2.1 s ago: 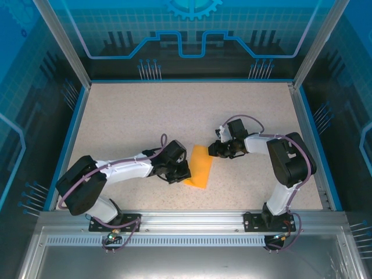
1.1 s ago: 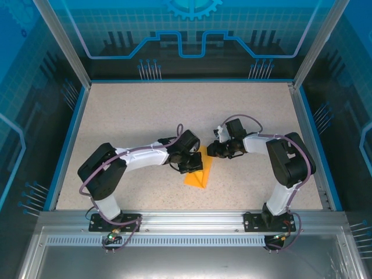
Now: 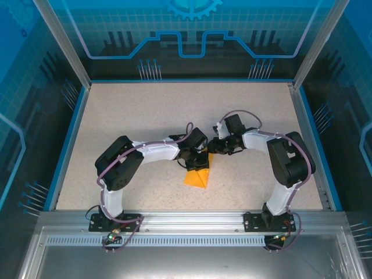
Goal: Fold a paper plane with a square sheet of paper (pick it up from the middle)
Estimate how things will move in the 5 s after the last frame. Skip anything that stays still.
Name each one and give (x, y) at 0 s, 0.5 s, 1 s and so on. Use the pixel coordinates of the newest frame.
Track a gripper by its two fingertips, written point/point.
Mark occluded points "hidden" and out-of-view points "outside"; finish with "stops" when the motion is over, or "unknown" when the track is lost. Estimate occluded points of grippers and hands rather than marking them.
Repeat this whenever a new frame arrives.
robot's right gripper: (207, 151)/(210, 151) (207, 151)/(210, 152) (207, 152)/(210, 152) (207, 152)/(210, 152) (207, 152)/(210, 152) (207, 152)/(210, 153) (207, 153)/(210, 153) (210, 150)/(215, 150) (218, 165)/(221, 165) (208, 179)/(208, 179) (206, 180)/(206, 180)

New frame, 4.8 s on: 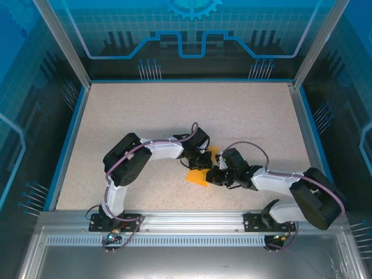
robot's left gripper: (210, 169)/(210, 169) (210, 169)/(210, 169) (210, 169)/(210, 169) (206, 158)/(208, 157) (200, 153)/(205, 152) (202, 169)/(204, 169) (204, 173)/(205, 173) (203, 173)/(203, 173) (199, 168)/(199, 168) (196, 165)/(196, 165) (189, 158)/(190, 158)

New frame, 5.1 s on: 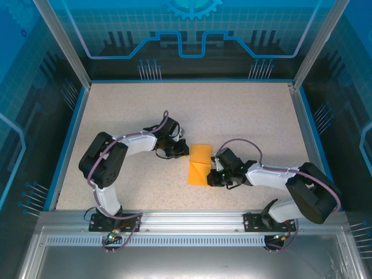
robot's left gripper: (187, 155)/(188, 155) (199, 163)/(199, 163) (200, 173)/(201, 173) stops
robot's right gripper: (209, 182)/(209, 182) (209, 183)/(209, 183) (210, 183)/(210, 183) (213, 185)/(213, 185) (208, 172)/(208, 172) (209, 168)/(209, 168) (213, 166)/(213, 166) (208, 174)/(208, 174) (208, 184)/(208, 184) (210, 186)/(210, 186) (203, 178)/(203, 178)

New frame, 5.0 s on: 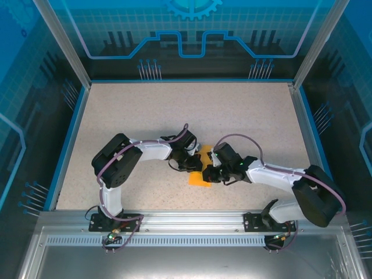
robot's left gripper: (200, 172)/(200, 171) (199, 170)/(200, 170) (196, 163)/(199, 163) (189, 167)/(197, 165) (194, 170)/(201, 168) (193, 171)/(201, 168) (194, 171)/(202, 169) (197, 169)/(203, 167) (200, 169)/(201, 168) (201, 166)/(201, 166) (202, 154)/(202, 154)
robot's right gripper: (203, 178)/(203, 178) (207, 182)/(207, 182) (210, 185)/(210, 185) (207, 180)/(208, 180) (210, 175)/(212, 175) (211, 175)/(212, 175) (214, 175)/(214, 175) (215, 176)/(215, 176) (214, 176)/(214, 176) (212, 171)/(218, 172) (208, 160)/(214, 167)

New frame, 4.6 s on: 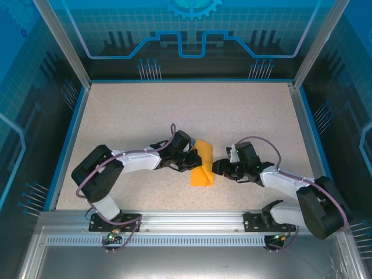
orange folded paper: (202, 163) (204, 158) (205, 153) (205, 150) (204, 150) (205, 149) (211, 148) (217, 148) (200, 165) (194, 166) (195, 167)
robot's left gripper: (201, 165)/(201, 165) (202, 151)/(202, 151) (202, 146)/(202, 146) (200, 148)/(200, 148) (199, 150)/(200, 149) (197, 152)/(200, 149) (185, 149)/(193, 144) (166, 140)/(175, 134) (157, 140)/(165, 133) (158, 143)/(166, 136) (172, 153)/(180, 149)
robot's right gripper: (211, 169)/(218, 172) (208, 160)/(215, 167) (210, 151)/(212, 160) (212, 149)/(213, 155) (213, 151)/(214, 154) (214, 151)/(214, 152) (224, 148)/(224, 148) (218, 155)/(218, 155) (193, 172)/(194, 171) (182, 180)/(188, 177) (202, 166)/(209, 165)

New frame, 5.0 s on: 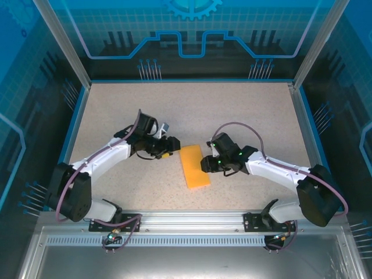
robot's left gripper: (172, 153)/(181, 149) (183, 160)/(189, 158) (182, 164)/(186, 164) stops
robot's right gripper: (203, 166)/(209, 166) (209, 173)/(216, 173) (207, 175)/(214, 175) (204, 176)/(211, 178) (203, 176)/(207, 177) (204, 176)/(205, 176) (196, 171)/(197, 171) (192, 170)/(192, 171) stops

